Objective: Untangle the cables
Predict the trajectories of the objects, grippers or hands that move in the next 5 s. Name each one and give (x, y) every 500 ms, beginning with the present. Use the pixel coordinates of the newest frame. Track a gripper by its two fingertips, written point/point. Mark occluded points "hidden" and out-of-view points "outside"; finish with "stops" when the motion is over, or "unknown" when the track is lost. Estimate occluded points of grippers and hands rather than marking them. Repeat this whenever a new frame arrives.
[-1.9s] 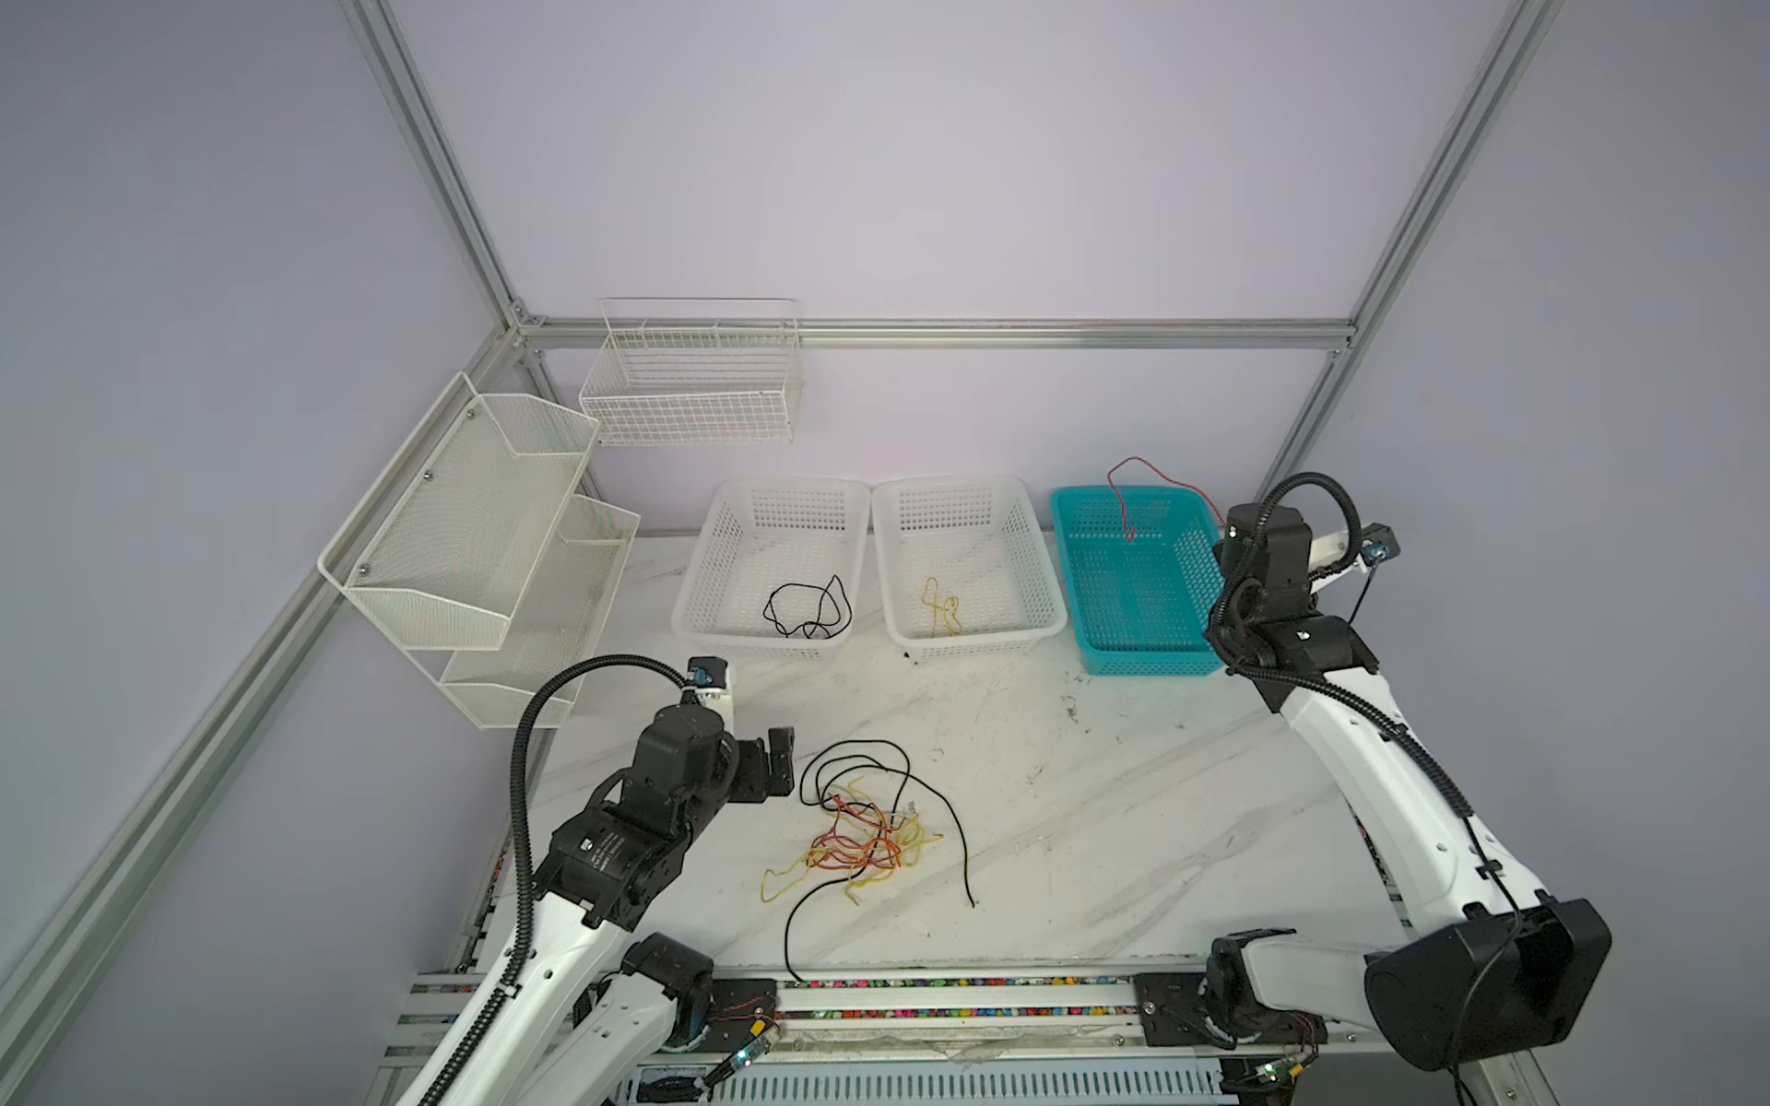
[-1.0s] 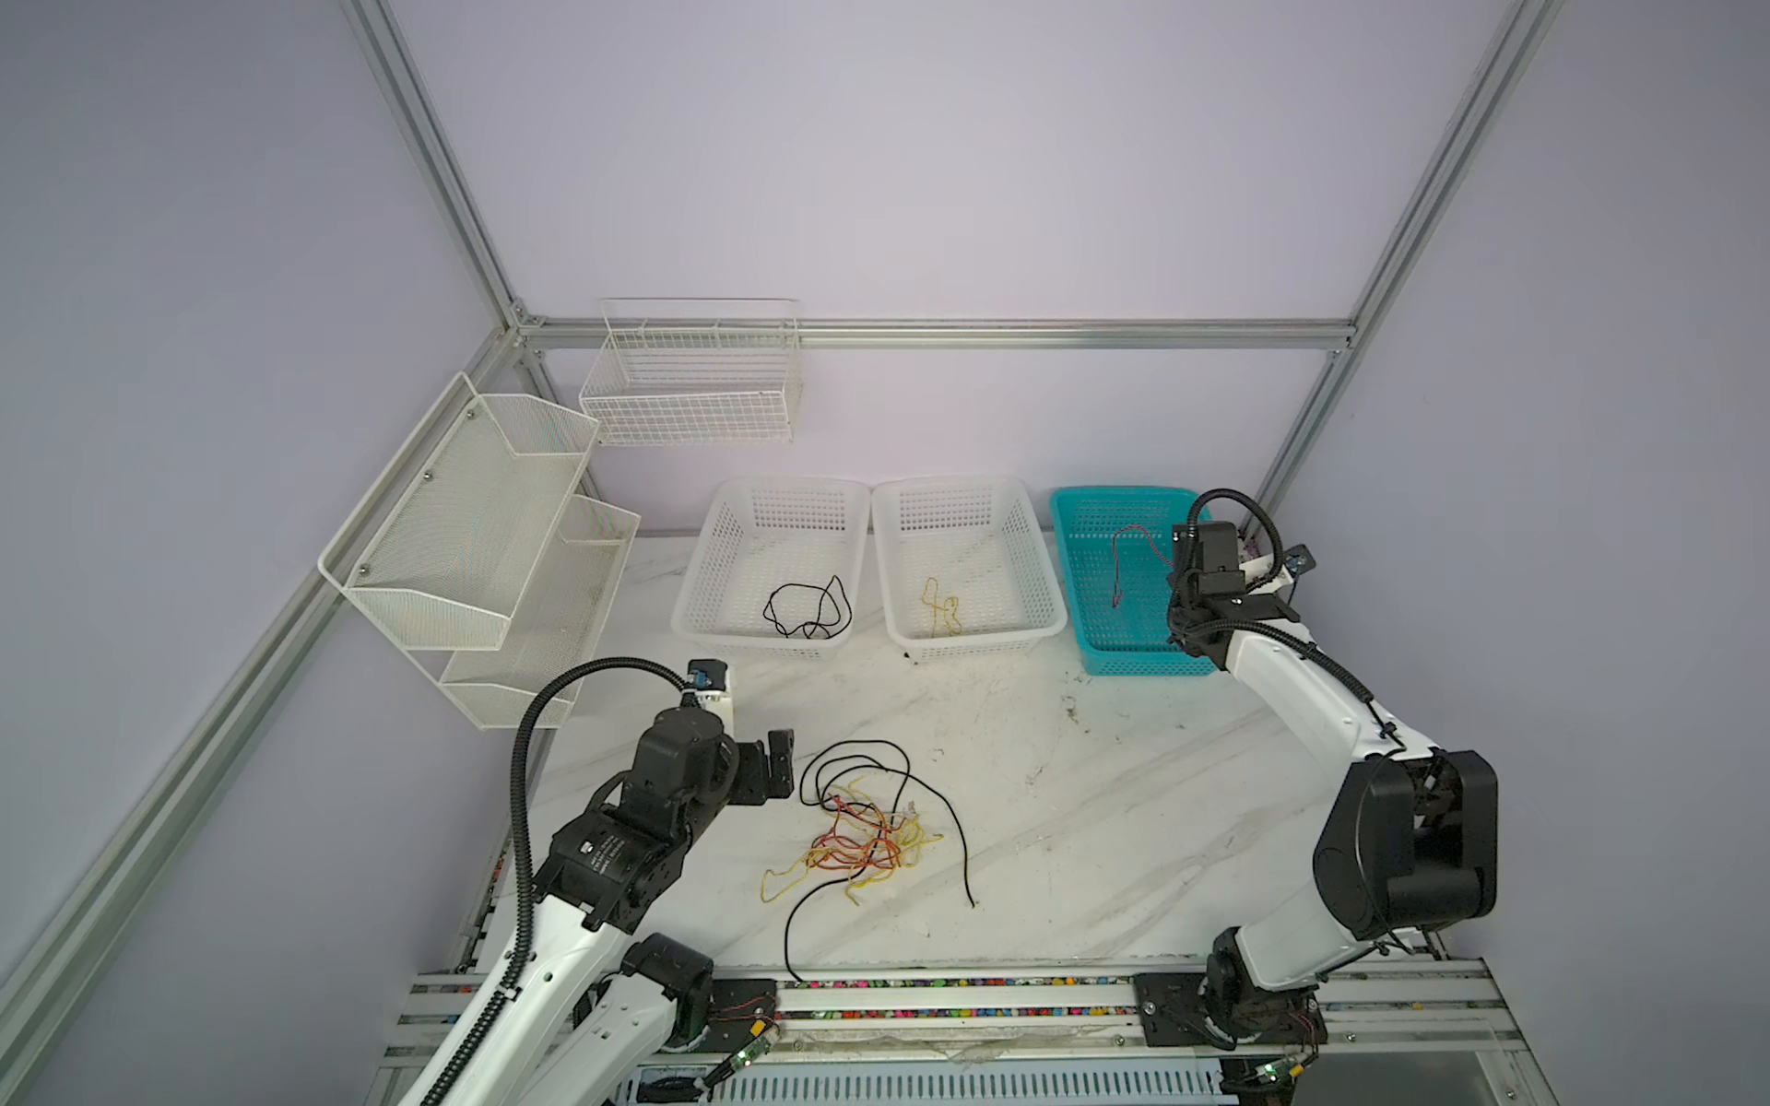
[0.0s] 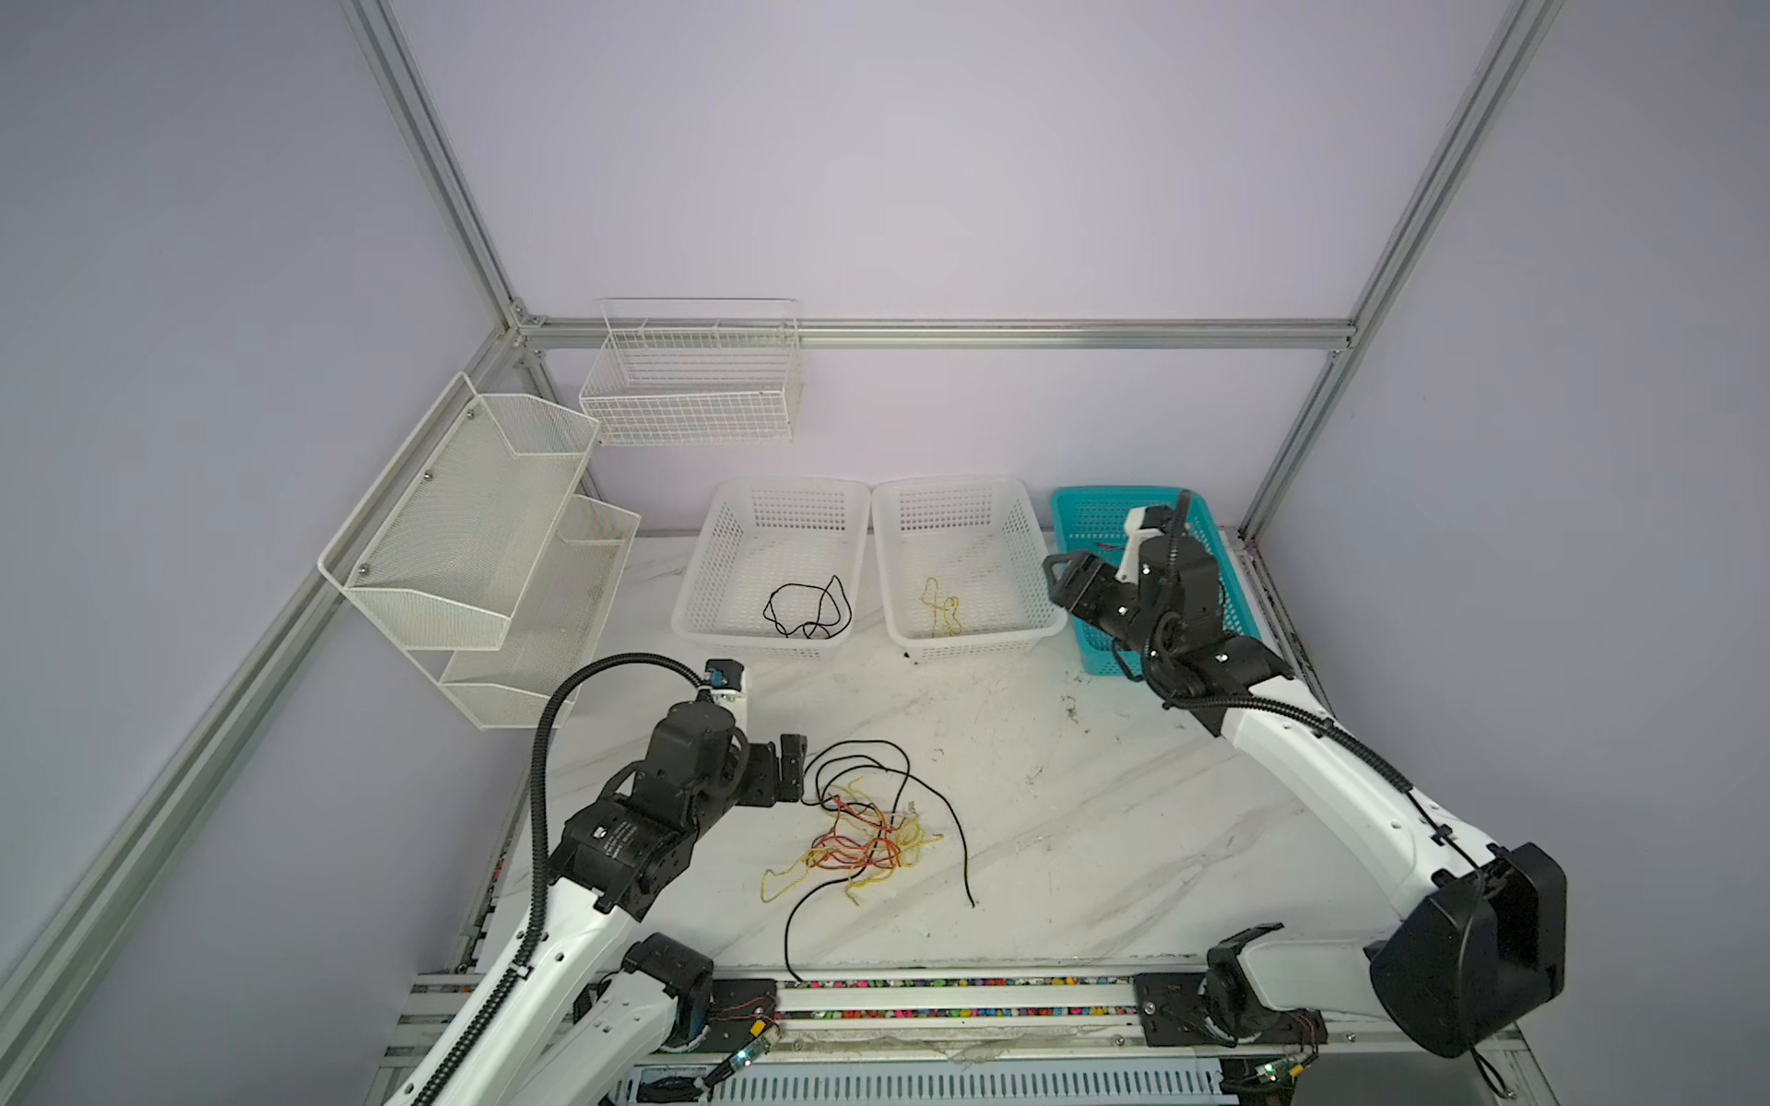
red cable: (857, 838) (857, 838) (857, 838) (864, 833) (876, 826) (888, 818) (940, 777) (896, 818) (902, 810) (884, 749) (868, 756)
black cable: (893, 802) (893, 802) (893, 802) (893, 802) (897, 797) (902, 791) (929, 777) (921, 782) (910, 777) (868, 781) (847, 792)
black cable: (844, 835) (844, 835) (844, 835) (839, 831) (839, 831) (841, 832) (860, 824) (857, 821) (846, 810) (874, 804) (880, 818)
yellow cable: (857, 849) (857, 849) (857, 849) (855, 851) (861, 850) (868, 849) (907, 816) (893, 832) (874, 829) (878, 776) (870, 778)
yellow cable: (885, 838) (885, 838) (885, 838) (885, 838) (890, 833) (896, 827) (926, 791) (904, 810) (899, 799) (881, 754) (866, 759)
robot's left gripper: (731, 740)/(806, 743) (793, 787)/(859, 785) (822, 819)/(878, 811) (835, 831)/(872, 823) (846, 834)/(868, 829) (868, 823)/(870, 823) (869, 808)/(871, 808) (864, 801)/(866, 800) (860, 787)/(862, 787) (813, 754)/(815, 754) (806, 757)/(808, 756)
robot's right gripper: (1046, 562)/(1083, 583) (909, 784)/(947, 768) (881, 839)/(916, 821) (889, 823)/(903, 816) (891, 821)/(899, 817) (934, 791)/(937, 789) (1020, 729)/(1023, 728) (1003, 737)/(1027, 734) (975, 746)/(1008, 738) (1024, 705)/(1081, 701) (995, 722)/(1044, 716)

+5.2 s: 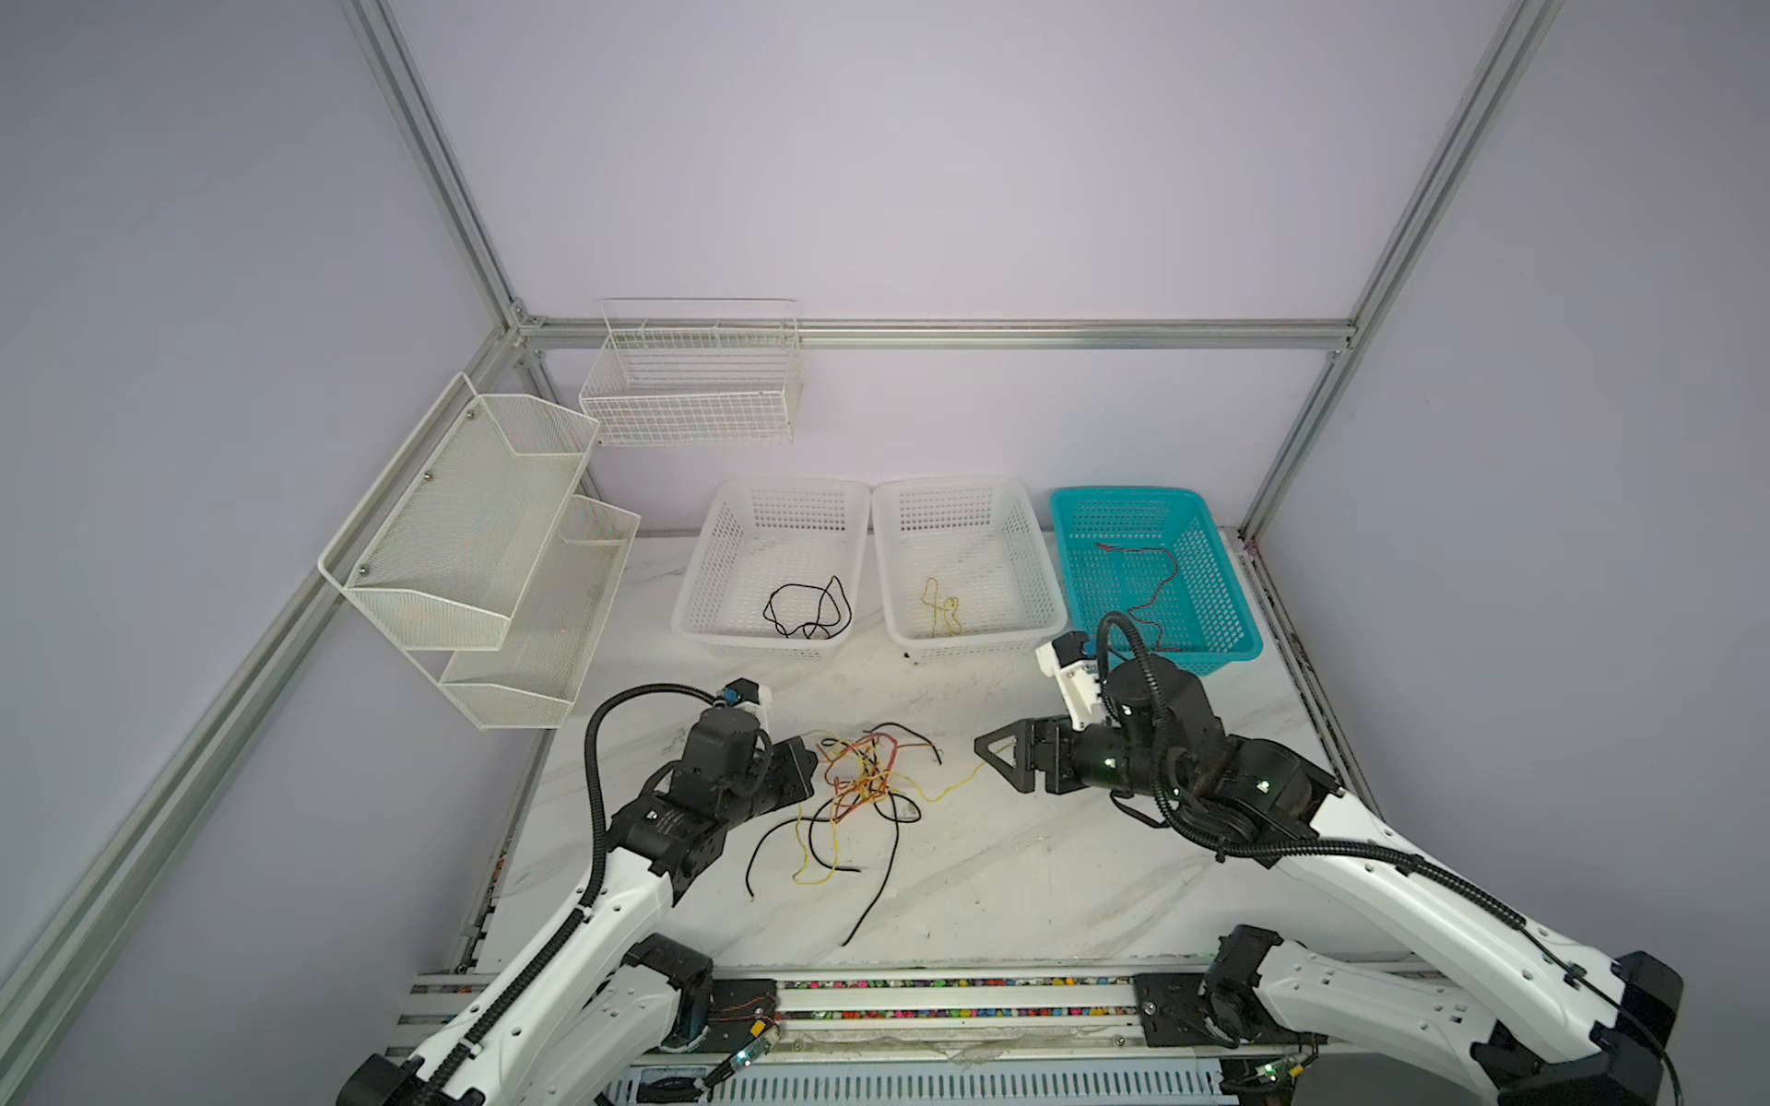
red cable: (863, 777) (857, 796) (861, 811) (865, 826) (868, 841) (870, 841) (874, 831) (892, 806) (907, 789) stops
black cable: (844, 799) (877, 766) (884, 778) (891, 790) (899, 802) (890, 809) (877, 817) (862, 812) (850, 802) stops
yellow cable: (863, 794) (810, 807) (817, 823) (823, 839) (830, 854) (849, 842) (877, 809) (896, 766) (905, 733) (907, 722) (906, 719)
yellow cable: (860, 774) (857, 788) (863, 803) (868, 818) (874, 832) (872, 832) (875, 821) (888, 797) (893, 783) stops
robot's left gripper: (813, 758)/(815, 758) (839, 738)/(840, 738) (895, 788)/(925, 795) (921, 796)/(951, 810) (946, 787)/(947, 788) (955, 781)/(957, 782) (943, 758)/(945, 759) (931, 687)/(932, 687) (924, 667)/(926, 667) stops
robot's right gripper: (977, 745)/(1021, 738) (941, 774)/(980, 776) (935, 760)/(972, 761) (939, 753)/(971, 752) (939, 751)/(971, 750) (930, 747)/(962, 748) (999, 709)/(1029, 724) (972, 780)/(993, 771) (931, 784)/(950, 775) (927, 749)/(943, 741) (920, 747)/(926, 744)

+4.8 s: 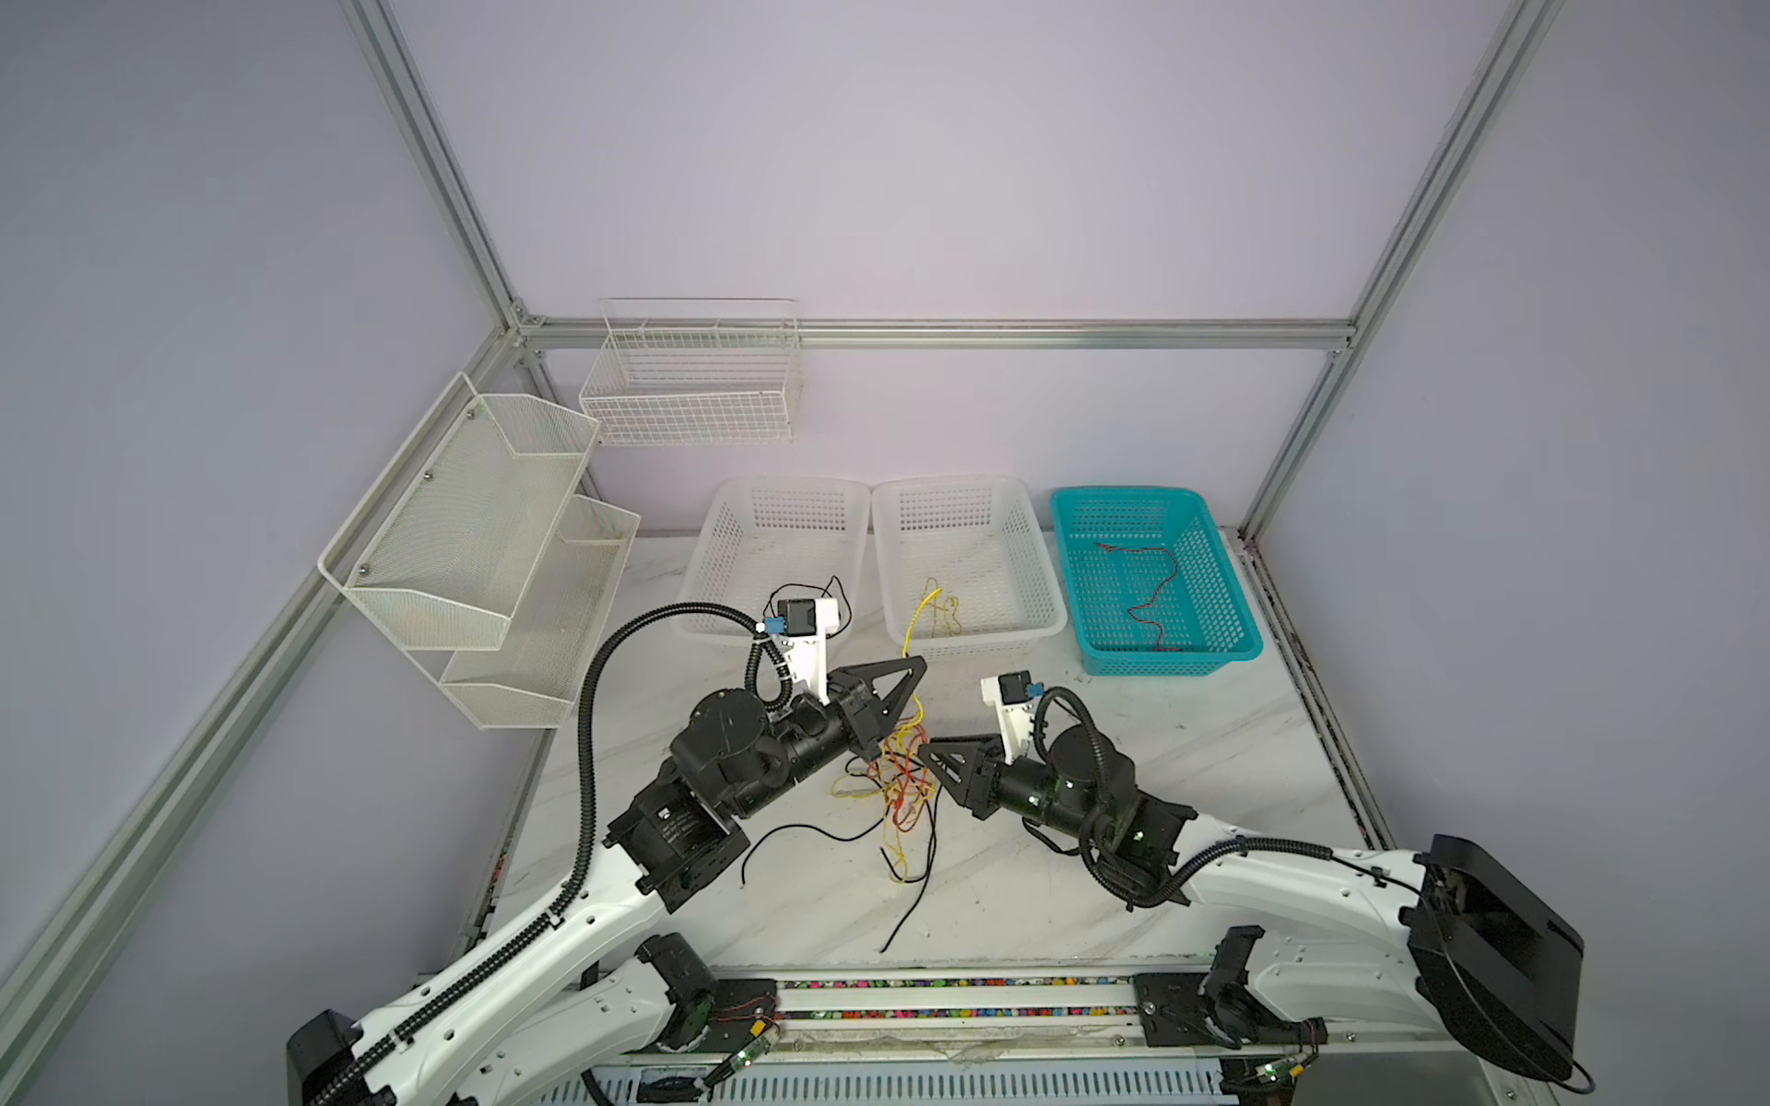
red cable: (907, 780) (915, 770) (993, 738) (993, 734) (1016, 724) (995, 727) (970, 727) (966, 725) (963, 726) (969, 733) (994, 735)
black cable: (846, 802) (858, 795) (949, 766) (980, 756) (1006, 761) (1009, 760) (990, 757) (988, 755) (983, 754) (970, 752) (942, 749)
black cable: (907, 841) (918, 831) (1001, 755) (977, 766) (986, 768) (987, 776) (987, 791) (982, 791) (980, 790) (970, 783) (968, 767)
yellow cable: (907, 722) (903, 719) (890, 741) (904, 751) (925, 740) (948, 745) (946, 755) (948, 752) (944, 749) (928, 741) (880, 723)
yellow cable: (893, 780) (903, 772) (976, 738) (978, 727) (990, 725) (983, 728) (973, 730) (971, 727) (967, 728) (959, 729) (955, 720)
robot's left gripper: (921, 662)/(922, 663) (904, 665)/(905, 665) (817, 722)/(819, 722) (773, 752)/(774, 752) (796, 747)/(825, 735) (859, 764)/(901, 763) (875, 775)/(911, 763) (905, 771)/(927, 755) (920, 761)/(928, 754) (905, 761)/(907, 760) (795, 747)/(796, 746)
robot's right gripper: (920, 751)/(932, 745) (925, 741)/(927, 740) (1032, 717)/(1034, 718) (1059, 714)/(1061, 715) (1069, 695)/(1071, 696) (1022, 708)/(1024, 708) (1011, 698)/(1012, 698) (1005, 698)/(1006, 697) (1003, 701)/(1004, 700) (1019, 705)/(1020, 704) (1064, 721)/(1066, 723)

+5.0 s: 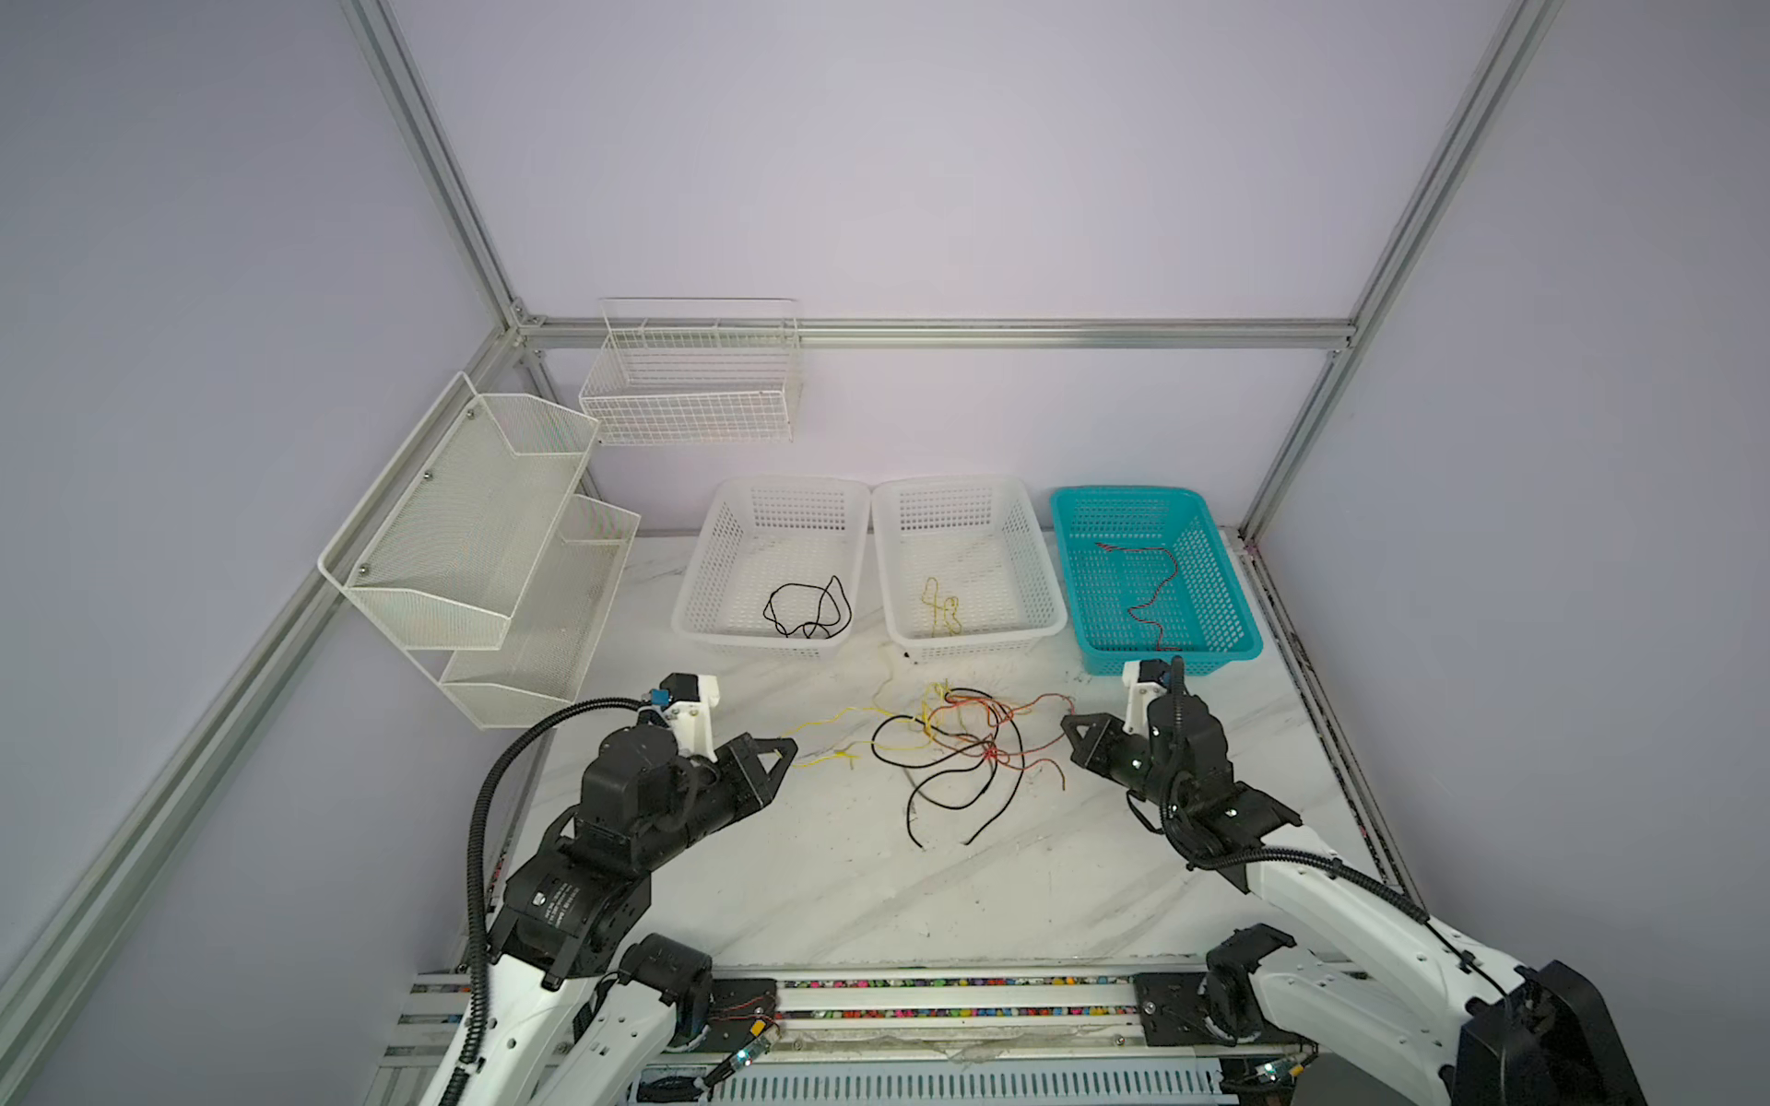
red cable: (996, 735) (1007, 749) (1009, 763) (1018, 795) (1021, 802) (1021, 802) (1021, 796) (1030, 787) stops
black cable: (940, 749) (924, 713) (874, 691) (915, 732) (929, 730) (935, 735) (949, 727) (1085, 681) (944, 583) (798, 559) (778, 556)
yellow cable: (877, 722) (863, 686) (827, 636) (864, 679) (874, 691) (877, 694) (871, 711) (855, 761) stops
robot's left gripper: (793, 746)/(795, 745) (774, 679)/(776, 678) (745, 638)/(746, 638) (790, 667)/(792, 667) (803, 675)/(804, 675) (807, 679)/(808, 679) (795, 701)/(796, 700) (792, 732)/(793, 732) (781, 747)/(782, 747) (779, 749)/(781, 749) (797, 761)/(798, 761)
robot's right gripper: (1067, 721)/(1069, 722) (1062, 740)/(1064, 741) (1061, 749)/(1064, 750) (1034, 691)/(1057, 687) (962, 717)/(983, 701) (937, 709)/(952, 696) (984, 675)/(987, 673) (1131, 611)/(1132, 607) (964, 499)/(967, 497) (791, 468)/(794, 467) (776, 490)/(779, 489)

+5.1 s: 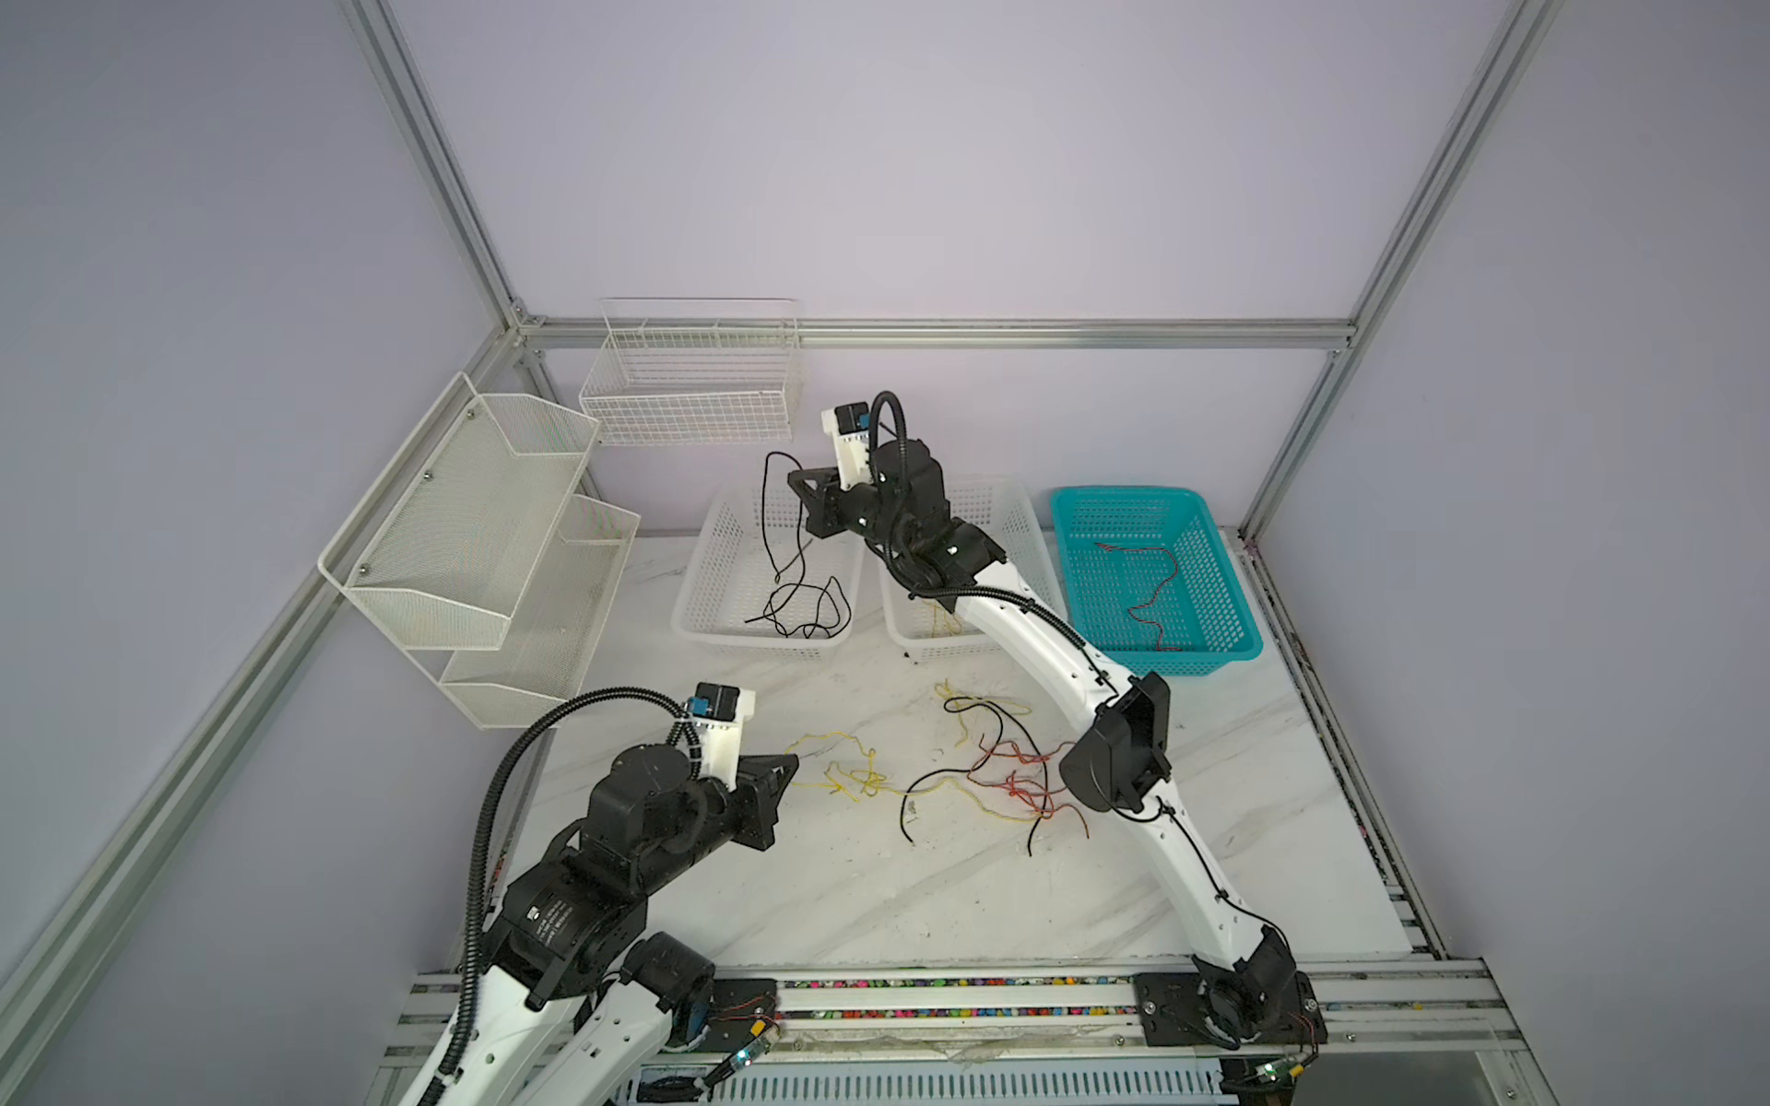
black cable: (780, 556) (796, 614) (770, 623) stops
yellow cable: (855, 771) (855, 771) (855, 771) (855, 771) (855, 769) (859, 776) (877, 782) (906, 741) (948, 700) (902, 711) (947, 672)
robot's right gripper: (786, 478)/(789, 477) (795, 537)/(820, 530) (826, 563)/(864, 551) (875, 671)/(903, 638) (887, 780)/(911, 748) (888, 767)/(897, 756) (910, 756)/(911, 754) (999, 707)/(1001, 704) (1050, 623)/(1052, 621) (931, 656)/(933, 654) (1088, 561)/(1089, 559)

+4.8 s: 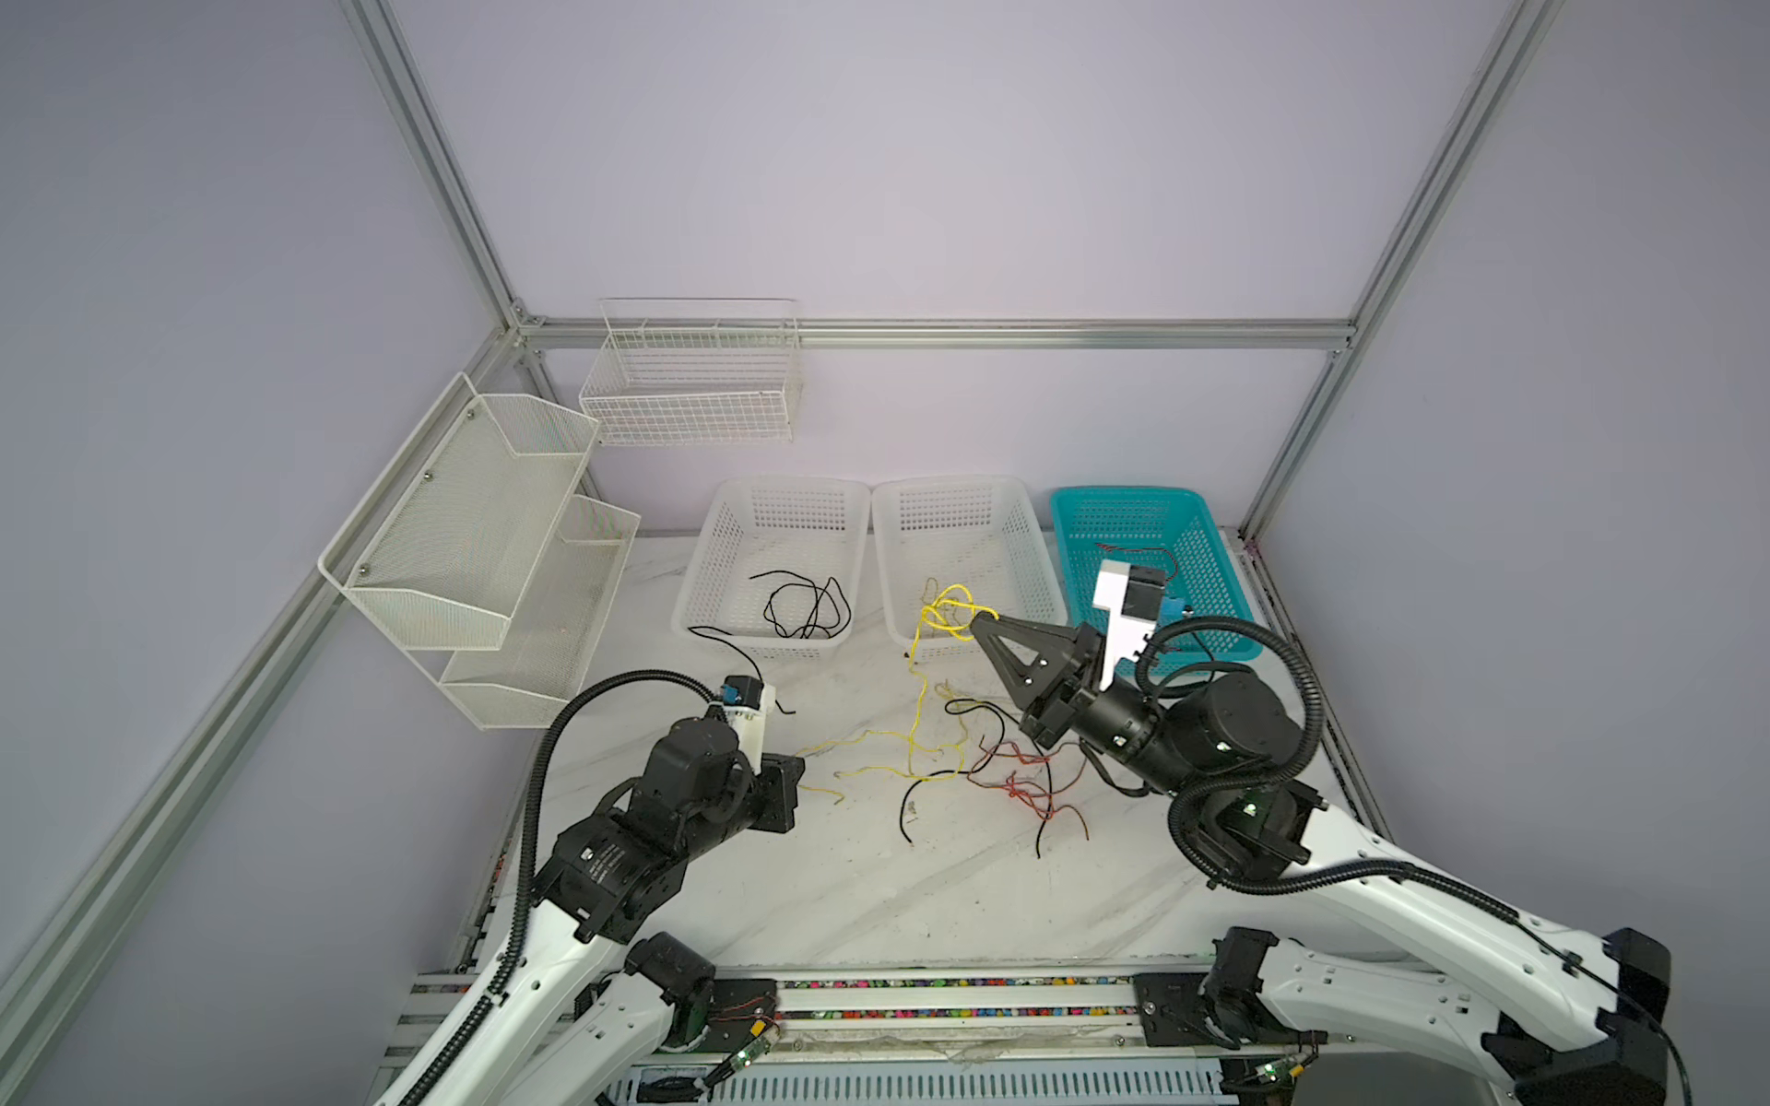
yellow cable: (910, 691) (1002, 643) (980, 706) (972, 729) (967, 741) (975, 748) (1069, 715) (1057, 675) (969, 661) (940, 653) (945, 611)
robot's left gripper: (801, 765)/(804, 765) (823, 773)/(826, 774) (843, 782)/(845, 782) (872, 794)/(873, 795) (880, 808)/(881, 808) (882, 834)/(884, 834) (824, 840)/(826, 840) (812, 802)/(814, 802) (820, 766)/(822, 766) (819, 754)/(821, 755) (853, 666)/(855, 666)
robot's right gripper: (976, 621)/(978, 619) (1211, 533)/(1212, 531) (1060, 632)/(1062, 629) (1045, 644)/(1047, 641) (998, 653)/(1000, 650) (1000, 637)/(1003, 634) (1262, 570)/(1265, 571) (1210, 554)/(1214, 555) (1084, 446)/(1087, 447) (992, 498)/(1007, 501) (1004, 486)/(1045, 497)

